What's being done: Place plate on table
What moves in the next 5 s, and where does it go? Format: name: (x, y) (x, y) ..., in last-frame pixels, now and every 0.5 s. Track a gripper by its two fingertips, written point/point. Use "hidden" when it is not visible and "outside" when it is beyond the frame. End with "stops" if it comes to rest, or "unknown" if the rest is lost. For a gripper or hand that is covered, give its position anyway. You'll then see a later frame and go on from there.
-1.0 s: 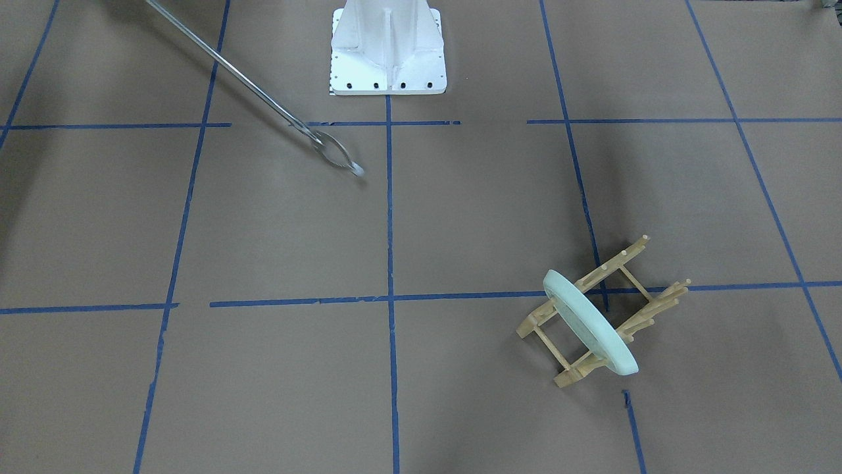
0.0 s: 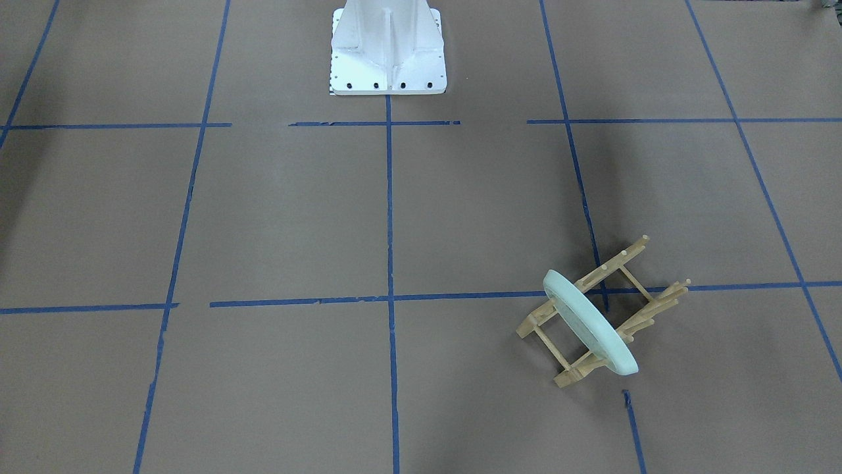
pale green plate: (591, 321) (591, 321) (591, 321) (591, 321) (591, 321) (591, 321) (582, 294) (565, 236) (523, 193) (506, 169) (497, 165)
black robot gripper: outside outside (783, 299)/(789, 290) (717, 323)/(725, 313) (633, 348)/(642, 337) (609, 342)/(618, 332) (586, 309)/(594, 301) (566, 249)/(572, 242) (511, 208)/(515, 203) (483, 177)/(483, 180) (484, 178)/(481, 179)

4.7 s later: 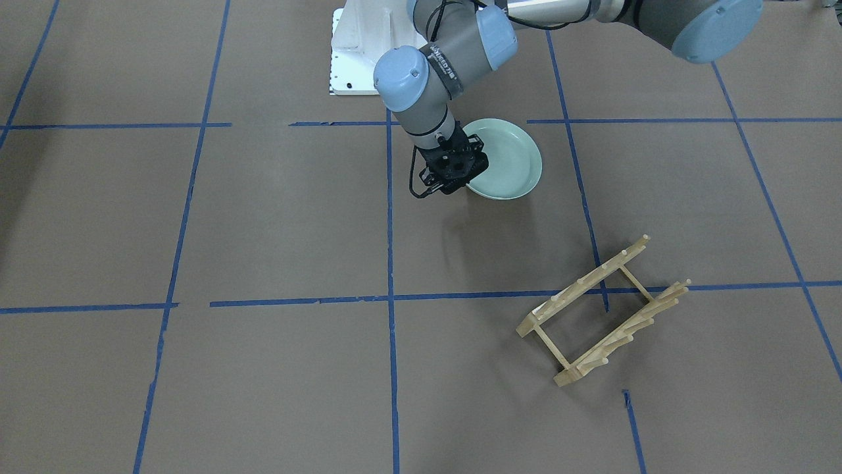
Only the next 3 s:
pale green plate: (500, 159) (495, 168) (490, 177) stops
black robot gripper: (472, 165)/(471, 171) (491, 186)/(488, 184) (509, 208)/(504, 196) outside outside outside outside

